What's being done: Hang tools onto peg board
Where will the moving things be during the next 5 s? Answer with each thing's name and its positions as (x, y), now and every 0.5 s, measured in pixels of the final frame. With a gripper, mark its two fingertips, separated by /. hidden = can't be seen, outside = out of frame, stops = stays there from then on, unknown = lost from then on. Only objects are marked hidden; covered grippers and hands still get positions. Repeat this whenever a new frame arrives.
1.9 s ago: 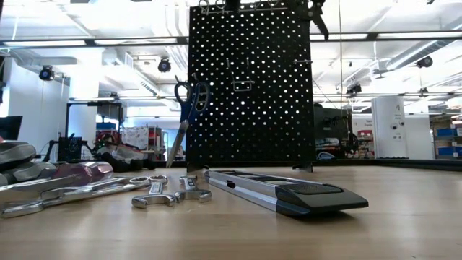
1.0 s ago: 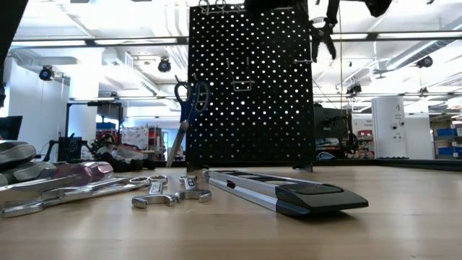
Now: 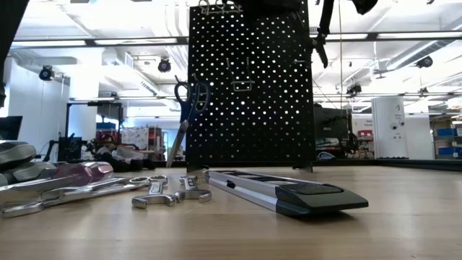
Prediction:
black wire strippers: (315, 23) (315, 22) (315, 22) (315, 24) (315, 22) (315, 23) (313, 25) (311, 27) (310, 27) (312, 24) (316, 14)
robot's left gripper: (296, 7)/(297, 6) (297, 6)/(297, 4) (296, 6)/(297, 5) (296, 6)/(297, 5) (296, 6)/(296, 5) (296, 5)/(297, 4) outside outside (315, 1)/(316, 0) outside outside
robot's right gripper: outside outside outside outside outside (330, 6)/(331, 14) outside (313, 2)/(313, 2) (317, 8)/(317, 8) (319, 4)/(319, 4) outside

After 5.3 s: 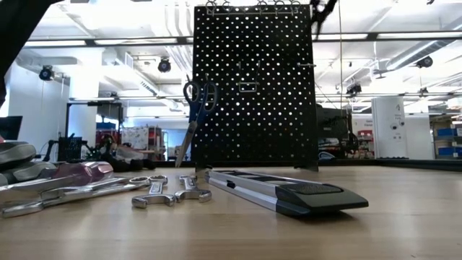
black wire strippers: (320, 4) (331, 17) (329, 19) (334, 3) (343, 0) (342, 0) (354, 0) hidden hidden hidden hidden
robot's right gripper: outside (325, 6)/(325, 6) outside outside outside outside outside outside outside outside outside

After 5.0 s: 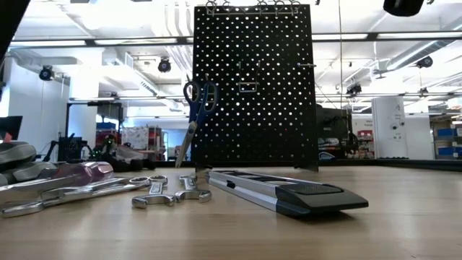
black wire strippers: hidden hidden (326, 1) (316, 12) (292, 23) (287, 30) (286, 33) (304, 22) (321, 15) (319, 30) (317, 47)
robot's left gripper: outside outside (309, 5)/(309, 5) (300, 29)/(301, 28) (276, 40)/(276, 39) (271, 52)/(272, 51) (271, 54)/(271, 53) (266, 50)/(267, 40) (248, 50)/(250, 37) (248, 52)/(251, 39) (247, 56)/(249, 45)
robot's right gripper: outside outside outside outside/(349, 10) (349, 8)/(342, 20) (318, 50)/(319, 57) (298, 45)/(297, 51) (301, 25)/(301, 26) (340, 28)/(340, 28) (329, 46)/(329, 46) (331, 71)/(331, 71)

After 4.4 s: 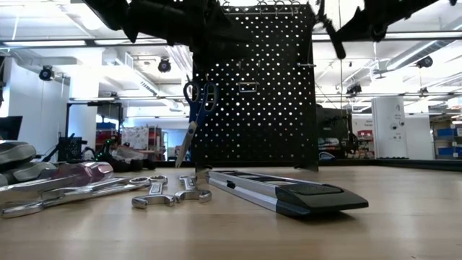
black wire strippers: (320, 27) (317, 44) (314, 60) (313, 68) (313, 68) (313, 68) (313, 68) (313, 68) hidden (313, 68) (313, 68)
black and silver spirit level: (273, 191) (273, 191) (273, 191) (273, 191) (273, 191) (273, 191) (273, 191) (273, 191) (273, 191) (278, 179) (290, 150)
robot's left gripper: (248, 52)/(251, 39) (246, 56)/(249, 45) (247, 55)/(249, 45) (244, 40)/(246, 29) (216, 29)/(215, 17) (155, 66)/(156, 55) (135, 111)/(136, 100) (146, 135)/(148, 130) (145, 139)/(142, 137) (141, 145)/(138, 144) (148, 137)/(147, 133)
robot's right gripper: (332, 39)/(332, 40) (329, 68)/(330, 69) (330, 67)/(333, 71) (335, 54)/(339, 60) (352, 59)/(354, 68) (337, 67)/(335, 84) (323, 67)/(323, 88) (271, 74)/(283, 102) (238, 123)/(272, 142) (234, 184)/(286, 192) (266, 199)/(289, 198)

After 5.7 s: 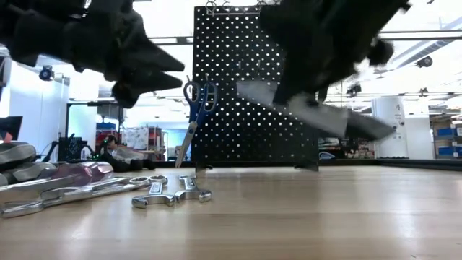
black and silver spirit level: (307, 109) (301, 85) (296, 71) (290, 75) (291, 69) (299, 56) (299, 50) (305, 38) (304, 38) (270, 82) (261, 90)
robot's left gripper: (183, 82)/(184, 68) (232, 68)/(236, 52) (248, 67)/(260, 40) (251, 58)/(263, 39) (261, 44)/(262, 41) outside outside outside (259, 51)/(258, 33) (242, 72)/(243, 61) (211, 82)/(211, 71)
robot's right gripper: (282, 99)/(296, 98) (277, 62)/(290, 60) (274, 55)/(287, 53) (271, 52)/(283, 49) (275, 50)/(293, 48) outside/(322, 24) (309, 21)/(305, 51) (298, 47)/(297, 59) (299, 45)/(298, 49) (264, 88)/(265, 91) (255, 94)/(256, 97)

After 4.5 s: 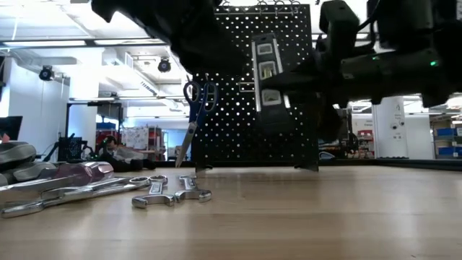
black and silver spirit level: (270, 82) (261, 90) (262, 99) (263, 106) (259, 111) (258, 115) (260, 115) (259, 115) (256, 117) stops
robot's left gripper: (242, 72)/(243, 61) (211, 82)/(211, 71) (200, 82)/(199, 70) (199, 85)/(198, 74) (196, 91)/(198, 81) (198, 73)/(201, 65) (191, 71)/(193, 64) (185, 82)/(187, 77) (184, 84)/(186, 79) (160, 117)/(162, 113) (137, 143)/(135, 137)
robot's right gripper: (264, 88)/(265, 91) (255, 94)/(256, 97) (256, 102)/(256, 105) (260, 104)/(265, 124) (283, 85)/(289, 111) (267, 87)/(270, 92) (260, 94)/(260, 94) (254, 97)/(254, 97) (258, 94)/(258, 94) (252, 82)/(253, 83) (246, 82)/(248, 92)

